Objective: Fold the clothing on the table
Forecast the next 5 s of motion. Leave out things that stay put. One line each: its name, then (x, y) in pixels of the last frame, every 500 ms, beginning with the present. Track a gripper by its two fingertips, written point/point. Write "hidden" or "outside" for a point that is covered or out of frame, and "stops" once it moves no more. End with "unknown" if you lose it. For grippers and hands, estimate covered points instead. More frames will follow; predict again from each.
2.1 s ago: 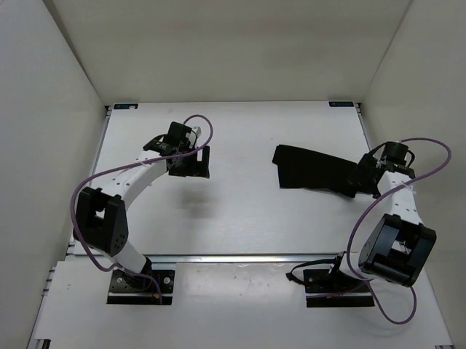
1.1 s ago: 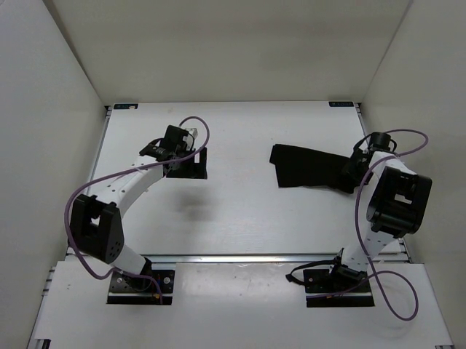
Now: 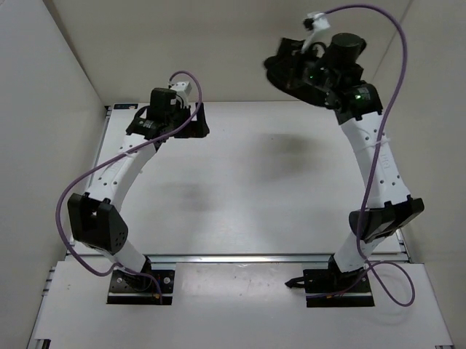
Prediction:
black garment: (295, 76) (232, 169) (256, 230) (256, 230) (256, 229) (257, 226) (264, 196) (265, 136) (255, 174) (256, 122) (247, 162)
robot's left gripper: (186, 128)/(210, 128) (177, 131)/(202, 132) (213, 199)/(232, 204) (233, 225)/(247, 229) (239, 221)/(247, 222) (240, 220)/(247, 222) (249, 198)/(249, 198) (215, 77)/(215, 77) (201, 148)/(201, 148) (215, 88)/(215, 88) (207, 123)/(207, 123)
robot's right gripper: (271, 71)/(271, 71) (266, 162)/(266, 162) (276, 195)/(276, 195) (280, 197)/(280, 197) (282, 194)/(282, 194) (284, 187)/(284, 187) (288, 161)/(288, 161) (312, 87)/(312, 87) (292, 150)/(292, 150) (293, 90)/(293, 90) (293, 134)/(293, 134)

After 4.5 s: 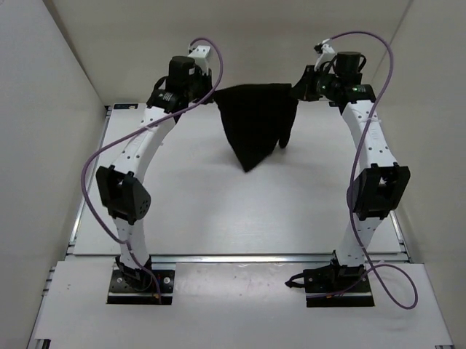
black garment: (256, 120) (247, 161) (239, 200) (236, 204) (234, 204) (234, 204) (238, 165) (243, 126) (243, 142) (239, 173) (231, 171)
robot's left gripper: (215, 91)/(215, 91) (208, 113)/(208, 113) (204, 181)/(204, 181) (204, 206)/(204, 206) (202, 219)/(202, 219) (202, 219)/(202, 219) (199, 208)/(199, 208) (199, 75)/(199, 75) (207, 164)/(207, 164) (198, 99)/(198, 99) (195, 107)/(195, 107)
robot's right gripper: (290, 93)/(290, 93) (297, 122)/(297, 122) (280, 193)/(286, 192) (263, 204)/(268, 204) (255, 220)/(261, 220) (255, 213)/(260, 213) (255, 196)/(255, 196) (293, 63)/(293, 63) (287, 165)/(287, 165) (282, 95)/(282, 95) (286, 115)/(286, 115)

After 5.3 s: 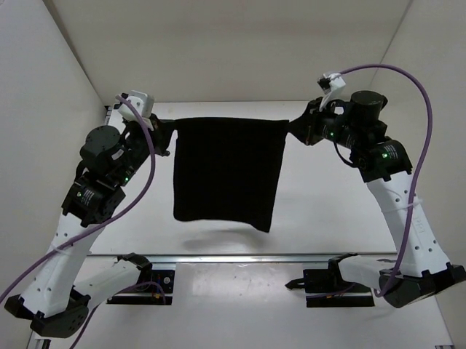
black garment: (226, 170) (243, 194) (241, 181) (243, 152) (250, 114) (240, 136) (223, 193) stops
robot's left gripper: (181, 114)/(181, 114) (194, 180)/(194, 180) (210, 139)/(210, 139) (206, 136)/(206, 136) (210, 92)/(210, 92) (203, 142)/(203, 142) (184, 177)/(184, 177) (177, 184)/(185, 183) (180, 168)/(198, 167) (195, 199)/(198, 199) (190, 208)/(193, 208)
robot's right gripper: (286, 126)/(286, 126) (272, 180)/(272, 180) (265, 139)/(265, 139) (276, 133)/(276, 133) (283, 86)/(283, 86) (280, 161)/(280, 161) (264, 172)/(264, 172) (253, 167)/(253, 167) (261, 163)/(270, 162) (258, 181)/(266, 181) (255, 183)/(260, 182)

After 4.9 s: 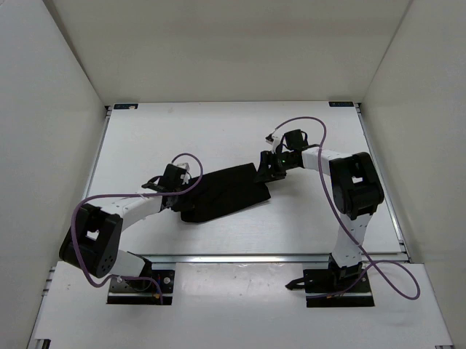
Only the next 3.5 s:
black garment: (222, 193) (225, 191) (241, 175) (242, 174) (235, 176) (231, 177) stops
robot's left gripper: (190, 208)/(192, 208) (191, 208)/(195, 207) (224, 189)/(229, 188) (228, 185)/(232, 184) (209, 180)/(219, 174) (203, 172)/(210, 169) (204, 186)/(212, 182) (183, 176)/(205, 174)
robot's right gripper: (255, 182)/(261, 182) (257, 183)/(257, 183) (269, 148)/(269, 148) (234, 167)/(234, 167) (224, 154)/(230, 152) (235, 177)/(235, 177) (221, 194)/(221, 194) (261, 130)/(271, 129)

